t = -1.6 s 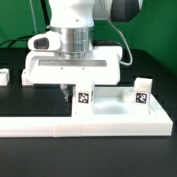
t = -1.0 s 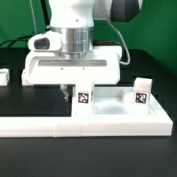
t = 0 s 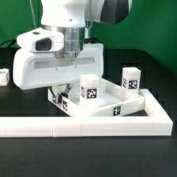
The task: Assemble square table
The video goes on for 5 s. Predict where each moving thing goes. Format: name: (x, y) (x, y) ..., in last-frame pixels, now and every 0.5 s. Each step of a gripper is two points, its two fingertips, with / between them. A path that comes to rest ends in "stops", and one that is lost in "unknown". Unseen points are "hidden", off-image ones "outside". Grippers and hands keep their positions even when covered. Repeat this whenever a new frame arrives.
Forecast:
white square tabletop: (96, 99) (91, 97) (85, 95) (89, 95) (93, 96) (97, 98) (96, 98) (88, 97) (83, 97) (78, 96) (72, 96)
gripper: (59, 102)/(62, 102) (62, 102)/(64, 101) (61, 102)/(62, 101) (70, 105)/(71, 104) (76, 106)/(76, 105) (84, 109)/(85, 108) (84, 111)/(84, 109) (81, 111)/(81, 110) (93, 111)/(92, 109) (89, 111)/(87, 109) (97, 109)/(95, 108)

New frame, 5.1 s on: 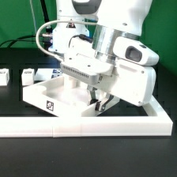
white square tabletop: (71, 97) (65, 100) (55, 102) (51, 102) (53, 102) (52, 103) (60, 103) (75, 102) (91, 102) (102, 101) (103, 101)
gripper: (97, 110)/(94, 109) (91, 111)/(88, 111) (88, 111)/(86, 111) (93, 110)/(90, 110) (91, 111)/(88, 110) (90, 111)/(87, 110) (98, 110)/(95, 110) (113, 109)/(110, 109) (126, 108)/(123, 108) (139, 107)/(136, 107) (141, 102)/(130, 100)

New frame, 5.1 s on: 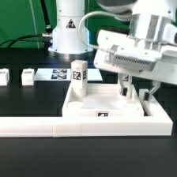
gripper: (146, 99)/(129, 95) (141, 73)/(109, 71) (98, 63)/(67, 62) (89, 62)/(61, 62) (71, 61)/(49, 64) (46, 59)/(36, 64) (44, 61)/(43, 66) (26, 61)/(39, 67) (6, 61)/(28, 67) outside/(27, 67) outside/(21, 66)

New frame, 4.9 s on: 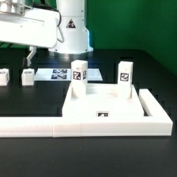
gripper: outside/(22, 66) outside/(20, 68) outside/(23, 66) outside/(25, 65) (4, 68)/(30, 69) (7, 72)/(33, 72) (14, 72)/(39, 71) (13, 70)/(38, 68) (12, 72)/(36, 71) (15, 73)/(38, 72) (18, 73)/(41, 72)

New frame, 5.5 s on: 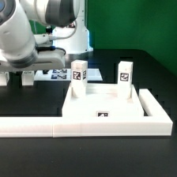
white table leg with tags: (28, 77) (29, 77) (30, 77) (32, 76) (34, 69) (34, 65) (33, 67) (31, 69) (35, 66) (58, 69) (61, 71)
gripper: (19, 75)/(42, 73) (18, 77)/(41, 75) (26, 78)/(37, 77) (27, 78)/(37, 77) (32, 67)/(44, 66) (29, 67)/(40, 65) (27, 68)/(40, 66) (25, 70)/(38, 70) (30, 67)/(44, 67) (50, 70)/(64, 70) (53, 72)/(67, 72)

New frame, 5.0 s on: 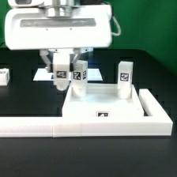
white table leg with tags: (61, 71) (86, 70) (105, 69) (112, 75) (119, 80) (124, 80) (131, 81) (133, 83) (134, 87) (135, 89) (137, 89)
gripper: (53, 72)/(67, 72) (88, 71)/(103, 70) (97, 71)/(112, 69) (104, 78)/(119, 76) (112, 82)/(127, 80) (120, 77)/(136, 75) (122, 80)/(137, 79) (126, 85)/(141, 83) (126, 89)/(140, 88) (128, 90)/(142, 89) (132, 89)/(146, 88)

